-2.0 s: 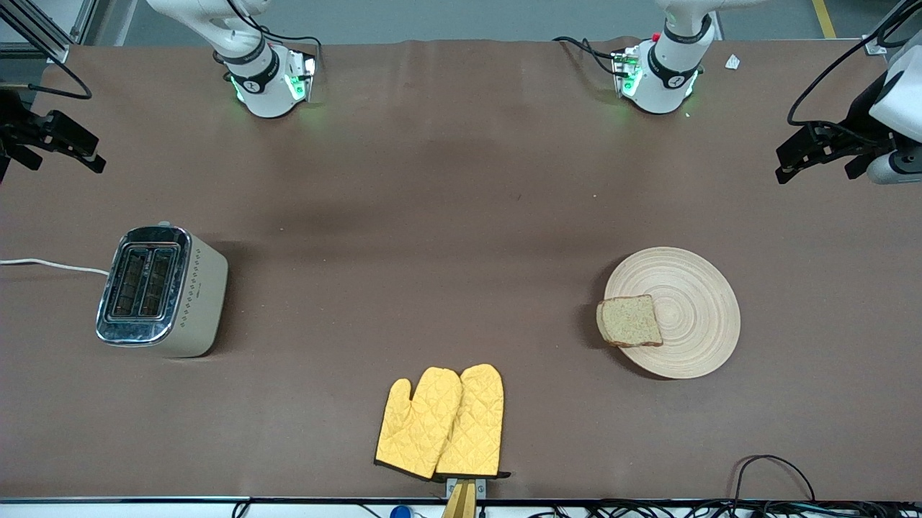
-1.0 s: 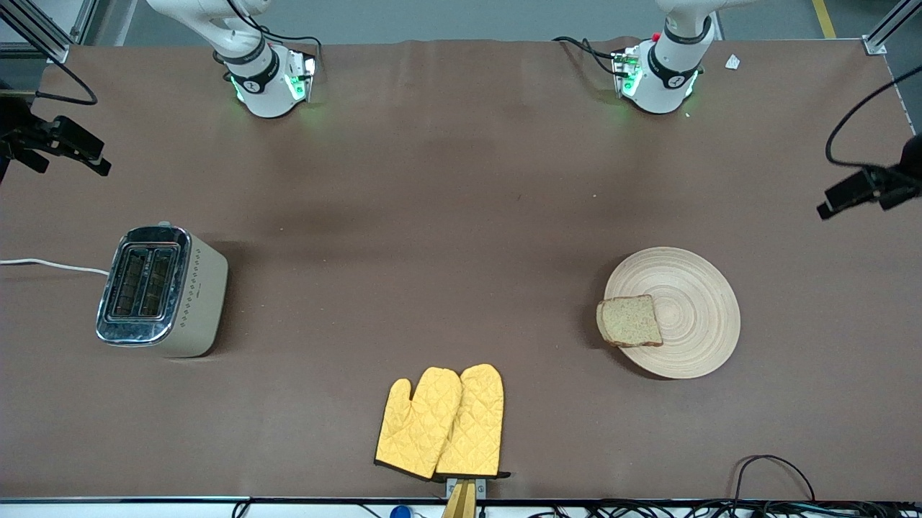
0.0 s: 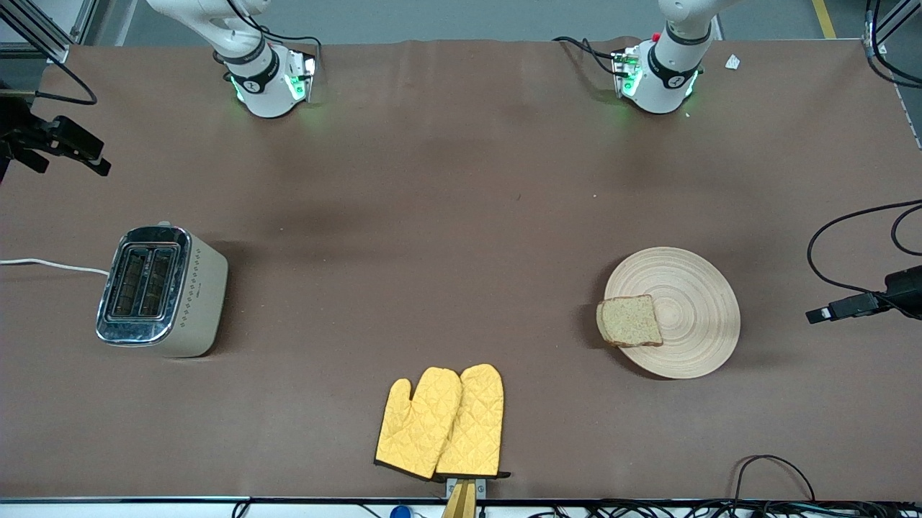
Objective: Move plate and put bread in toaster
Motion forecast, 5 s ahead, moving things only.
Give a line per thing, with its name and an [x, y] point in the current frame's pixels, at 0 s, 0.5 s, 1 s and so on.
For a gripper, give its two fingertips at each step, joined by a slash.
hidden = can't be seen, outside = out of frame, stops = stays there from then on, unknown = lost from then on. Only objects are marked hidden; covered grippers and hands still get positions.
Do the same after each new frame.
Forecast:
round wooden plate: [671, 312] [671, 312] [671, 312] [671, 312] [671, 312] [668, 313] [644, 310] [578, 296] [493, 279] [447, 274] [432, 276]
slice of bread: [630, 321] [630, 321] [630, 321] [630, 321] [630, 321] [625, 323] [598, 318] [529, 300] [445, 281] [401, 275] [389, 277]
robot's left gripper: [811, 318]/[830, 316] [776, 329]/[781, 332] [751, 330]/[755, 334] [739, 329]/[743, 334] [731, 328]/[733, 332] [730, 330]/[731, 331] [706, 332]/[707, 333] [630, 322]/[631, 324] [529, 310]/[530, 312] [487, 301]/[489, 302] [471, 304]/[474, 306]
robot's right gripper: [48, 168]/[106, 171] [48, 168]/[106, 171] [48, 169]/[105, 171] [54, 167]/[113, 168] [53, 165]/[112, 166] [53, 165]/[111, 167] [60, 166]/[119, 167] [67, 168]/[125, 167] [150, 225]/[199, 219] [253, 284]/[292, 280] [305, 276]/[341, 272]

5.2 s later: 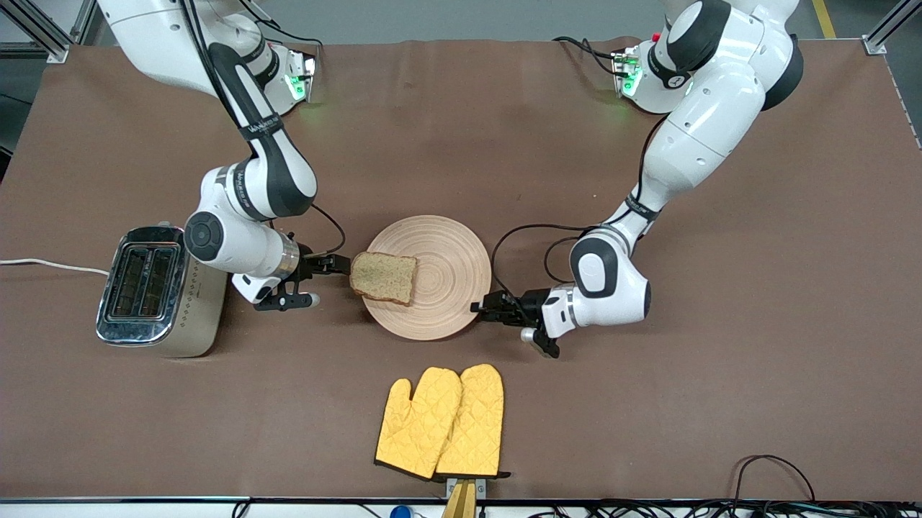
slice of bread: [383, 278] [383, 278] [383, 278] [383, 278] [383, 278] [385, 278] [335, 269] [270, 259] hidden [154, 265] hidden
robot's left gripper: [471, 308]/[481, 315] [511, 341]/[539, 345] [600, 354]/[636, 350] [709, 324]/[757, 318] [797, 257]/[855, 247] [850, 194]/[907, 181] [826, 177]/[885, 170] [823, 168]/[883, 162] [819, 166]/[883, 160] [803, 164]/[870, 160] [801, 163]/[869, 165]
robot's right gripper: [311, 274]/[347, 270] [325, 275]/[356, 272] [340, 271]/[363, 269] [345, 271]/[361, 270] [347, 273]/[359, 272] [353, 273]/[354, 272] [346, 260]/[347, 260] [268, 247]/[270, 247] [164, 224]/[166, 225] [108, 233]/[110, 233] [101, 255]/[103, 255]

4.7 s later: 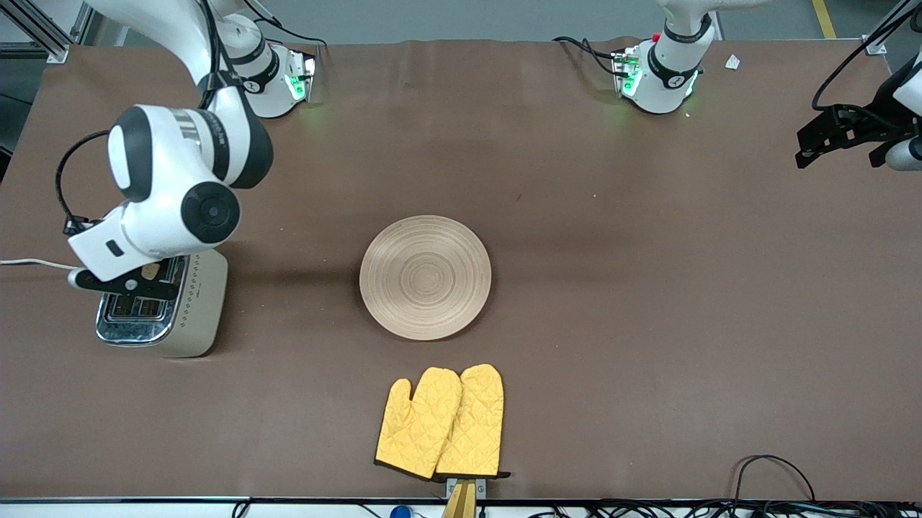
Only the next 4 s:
slice of bread: [154, 265] hidden hidden hidden hidden [147, 288] stops
robot's right gripper: [94, 240]/[95, 240] [107, 260]/[109, 261] [105, 264]/[107, 264] [105, 270]/[119, 272] [115, 271]/[173, 286] [88, 250]/[143, 267] [11, 245]/[69, 252] [2, 234]/[63, 238] [15, 205]/[77, 207]

